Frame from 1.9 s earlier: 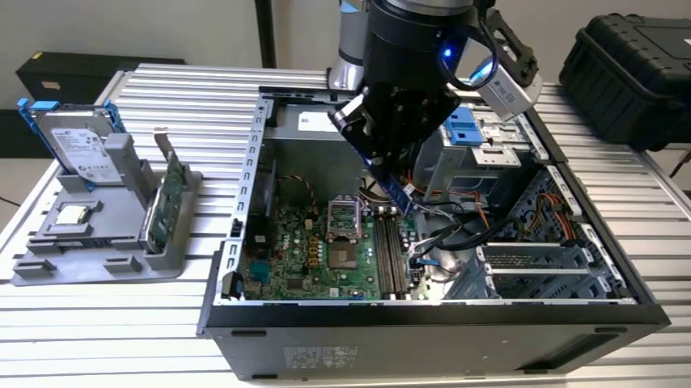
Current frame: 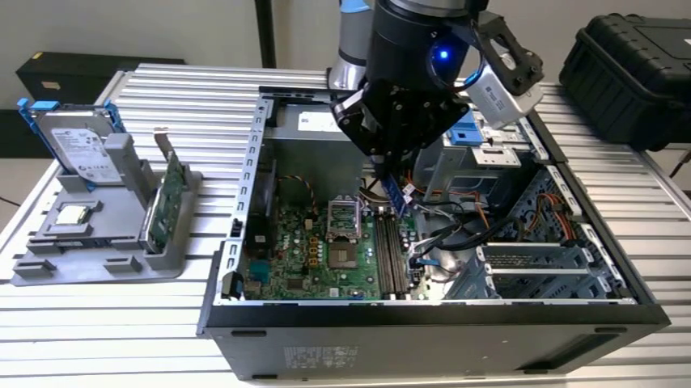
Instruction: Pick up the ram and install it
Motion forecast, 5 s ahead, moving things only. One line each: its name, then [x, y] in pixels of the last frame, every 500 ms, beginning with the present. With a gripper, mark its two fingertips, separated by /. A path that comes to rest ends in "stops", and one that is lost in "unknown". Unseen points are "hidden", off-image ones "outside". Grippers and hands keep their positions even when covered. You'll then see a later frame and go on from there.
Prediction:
RAM stick: [381, 169] [383, 169] [384, 169] [386, 169] [387, 169] [387, 169] [387, 169] [389, 170] [392, 170] stops
gripper: [384, 175]/[384, 175] [385, 175]/[385, 175] [387, 175]/[387, 175] [389, 175]/[389, 175] [389, 175]/[389, 175] [389, 175]/[389, 175] [390, 175]/[390, 175] [392, 175]/[392, 175] [396, 175]/[396, 175] stops

